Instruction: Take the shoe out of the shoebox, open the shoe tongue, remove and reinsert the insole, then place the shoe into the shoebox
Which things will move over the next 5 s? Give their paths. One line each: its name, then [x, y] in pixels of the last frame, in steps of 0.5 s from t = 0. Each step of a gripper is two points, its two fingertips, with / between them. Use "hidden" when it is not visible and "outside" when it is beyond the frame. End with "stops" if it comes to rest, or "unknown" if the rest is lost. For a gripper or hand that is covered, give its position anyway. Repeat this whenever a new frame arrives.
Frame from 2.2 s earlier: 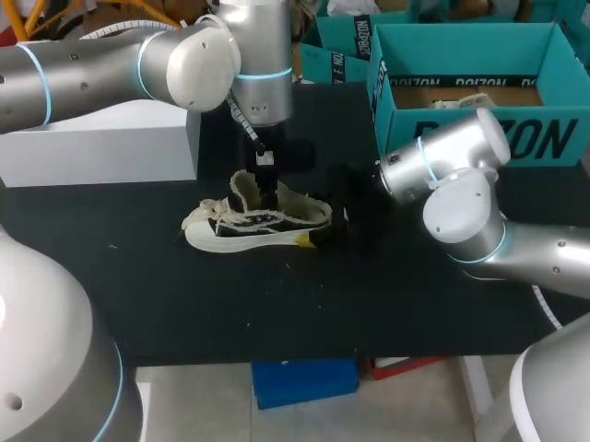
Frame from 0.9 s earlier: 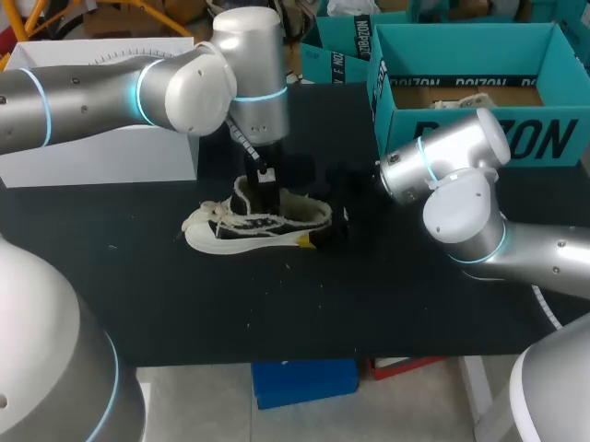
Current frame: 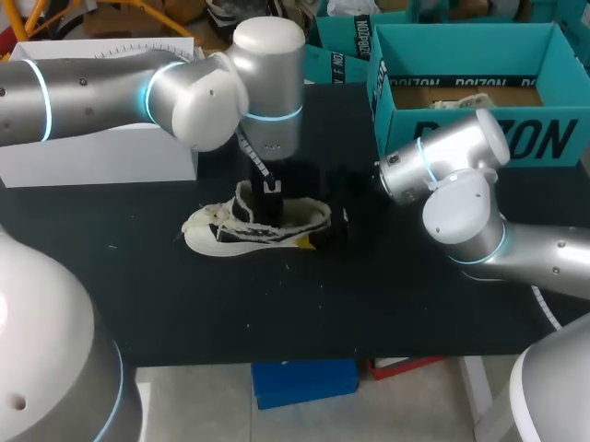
blue and white insole: hidden hidden hidden [260, 226] [263, 222] [265, 221] [267, 221] [268, 221] [269, 221] [270, 221] [273, 217]
robot's left gripper: [271, 234]/[272, 244] [261, 235]/[262, 246] [254, 227]/[255, 237] [254, 234]/[255, 235] [255, 226]/[255, 227] [258, 220]/[258, 220] [275, 214]/[275, 232] [290, 208]/[290, 236] [295, 214]/[295, 233] [297, 221]/[297, 222] [295, 215]/[295, 216]

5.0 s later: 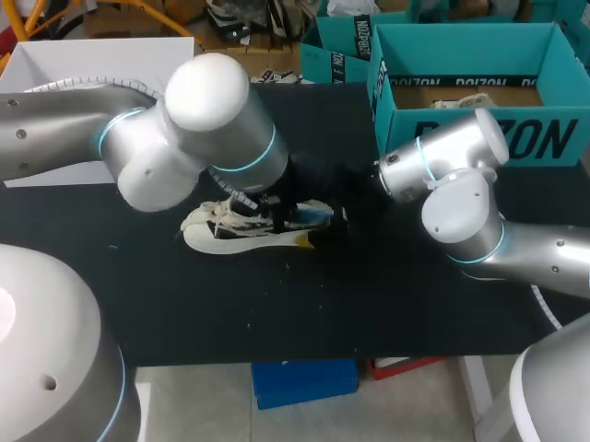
blue and white insole: [273, 217] [280, 197] [287, 177] [293, 160] [300, 145] [305, 127] [300, 127] stops
robot's left gripper: [295, 215]/[295, 216] [297, 200]/[297, 201] [301, 147]/[301, 148] [291, 138]/[291, 139] [292, 111]/[292, 112] [284, 94]/[284, 94] [276, 86]/[275, 86] stops
robot's right gripper: [294, 242]/[294, 213] [294, 242]/[294, 213] [294, 242]/[294, 213] [294, 242]/[294, 213] [294, 242]/[294, 213] [294, 242]/[294, 213] [294, 242]/[294, 213] [300, 246]/[300, 215] [312, 229]/[313, 198] [305, 227]/[306, 194] [299, 225]/[299, 192]

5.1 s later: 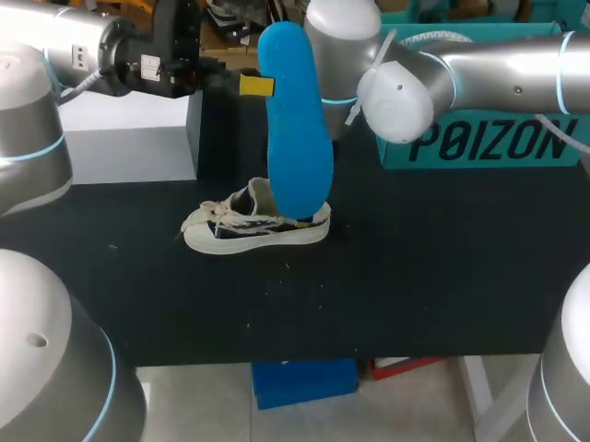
robot's right gripper: [298, 225]/[299, 192] [297, 226]/[298, 193] [302, 223]/[303, 190] [313, 228]/[314, 194] [310, 231]/[312, 197] [310, 235]/[311, 203] [311, 238]/[311, 206] [316, 226]/[314, 194] [304, 211]/[303, 180] [287, 212]/[284, 181] [274, 210]/[270, 180]

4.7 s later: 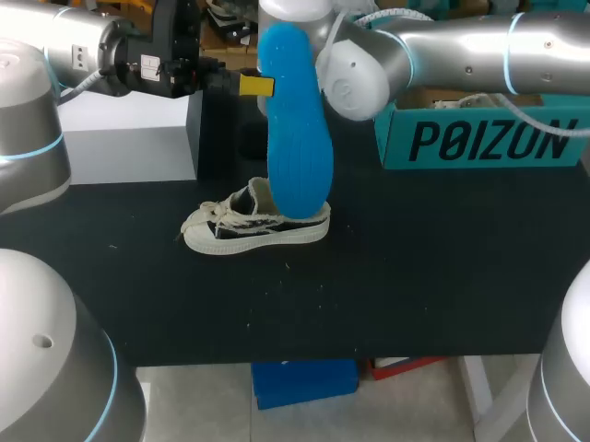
black and white canvas sneaker: [256, 222] [256, 222] [257, 218] [260, 208] [277, 193] [299, 187] [301, 186] [297, 192] [299, 197] [301, 201] [302, 203]
robot's right gripper: [281, 211]/[278, 180] [272, 211]/[269, 190] [270, 203]/[269, 202] [270, 201]/[270, 200] [299, 179]/[299, 179] [321, 175]/[321, 174] [322, 178]/[323, 178] [318, 201]/[318, 201] [315, 213]/[324, 213] [295, 196]/[336, 199] [297, 172]/[342, 180]

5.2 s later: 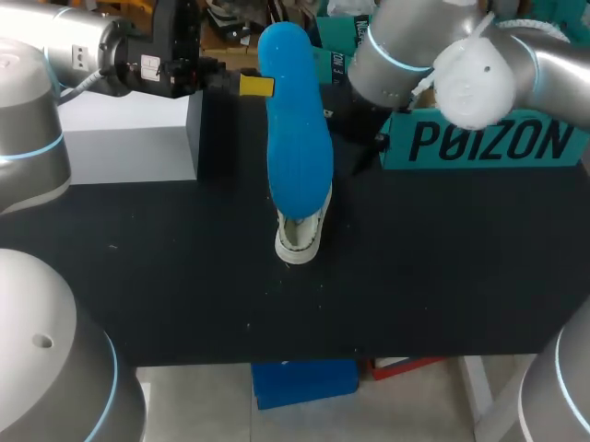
blue and white insole: [298, 123] [298, 123] [298, 123] [298, 123] [298, 123] [298, 123] [298, 127] [299, 131] [285, 165] [268, 215] [265, 240]
robot's left gripper: [273, 86]/[273, 86] [273, 85]/[273, 86] [273, 86]/[273, 86] [273, 86]/[273, 86] [273, 86]/[273, 86] [274, 86]/[273, 86] [280, 120]/[280, 121] [280, 125]/[279, 127] [273, 161]/[272, 162] [245, 234]/[245, 235] [248, 263]/[248, 264]
robot's right gripper: [303, 162]/[347, 173] [309, 162]/[349, 177] [315, 138]/[348, 163] [332, 127]/[351, 160] [339, 126]/[346, 161] stops

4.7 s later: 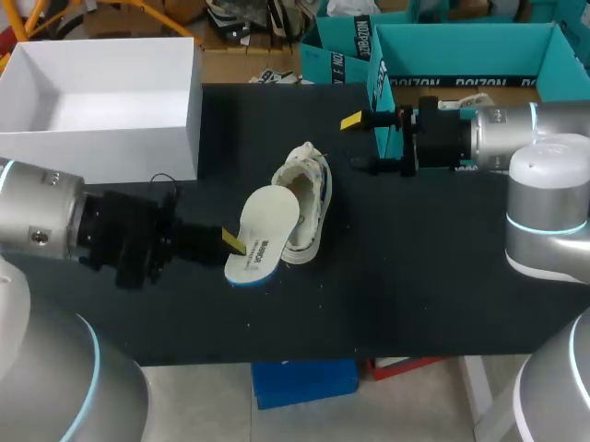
blue and white insole: [263, 234] [267, 244] [277, 239] [286, 233] [290, 196] [296, 165] stops
robot's left gripper: [244, 252]/[244, 254] [249, 264]/[249, 265] [263, 277]/[262, 278] [267, 262]/[267, 262] [277, 222]/[277, 222] [284, 192]/[284, 192] stops
robot's right gripper: [341, 127]/[348, 161] [341, 127]/[348, 161] [341, 127]/[348, 161] [340, 127]/[347, 161] [340, 127]/[347, 161] [341, 127]/[348, 161] [341, 127]/[348, 161] [326, 127]/[332, 156] [308, 130]/[315, 159] [299, 139]/[304, 159] [296, 144]/[300, 160]

